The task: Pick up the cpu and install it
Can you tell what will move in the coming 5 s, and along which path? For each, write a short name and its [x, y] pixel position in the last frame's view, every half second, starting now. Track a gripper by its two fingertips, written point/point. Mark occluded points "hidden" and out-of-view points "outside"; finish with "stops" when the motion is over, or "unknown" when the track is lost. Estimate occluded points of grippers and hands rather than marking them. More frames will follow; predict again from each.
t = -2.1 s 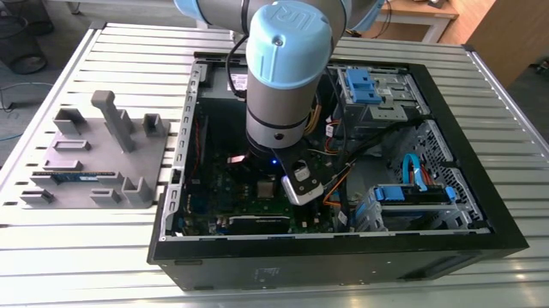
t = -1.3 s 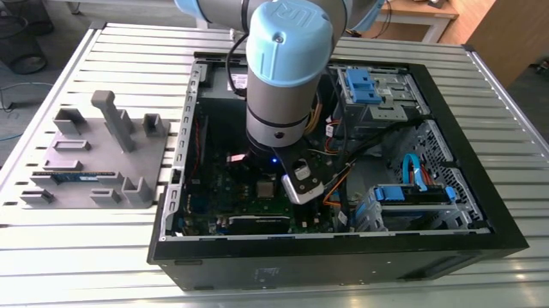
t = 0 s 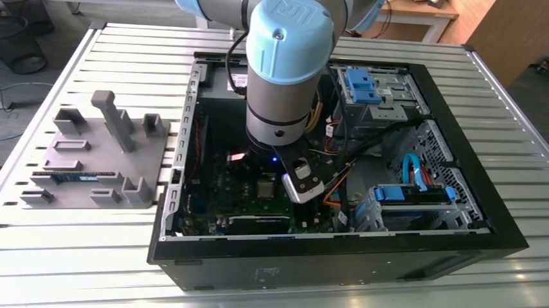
gripper: [281, 193]/[259, 193] [276, 193]/[264, 193] [270, 193]/[270, 193] [270, 193]/[270, 193] [270, 194]/[270, 194] [270, 194]/[270, 194] [270, 194]/[270, 194] [270, 193]/[270, 193] [270, 190]/[270, 190] [271, 186]/[270, 186] [271, 185]/[271, 185]

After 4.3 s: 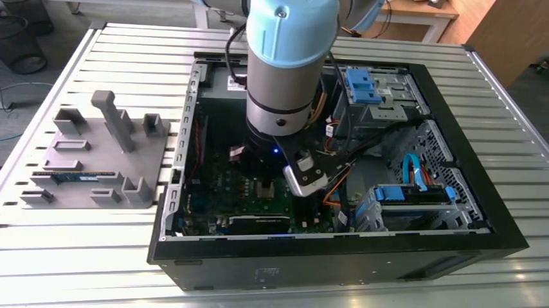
gripper: [271, 188]/[270, 188] [271, 185]/[271, 185] [271, 183]/[271, 183] [271, 183]/[271, 183] [273, 183]/[273, 183] [277, 182]/[277, 182] [279, 182]/[278, 182] [278, 180]/[278, 180] stops

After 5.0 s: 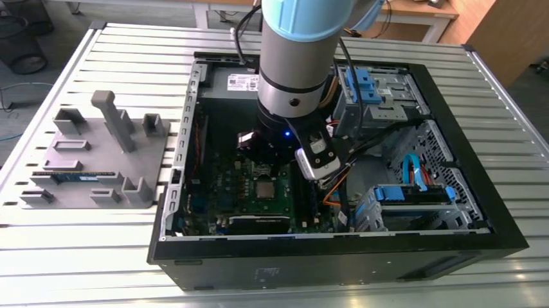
gripper: [278, 176]/[278, 176] [279, 176]/[278, 176] [279, 174]/[279, 174] [280, 172]/[280, 172] [281, 172]/[281, 172] [285, 172]/[284, 172] [285, 172]/[284, 172] [285, 172]/[285, 172] [285, 172]/[285, 172] [289, 172]/[289, 172] [292, 169]/[292, 169]

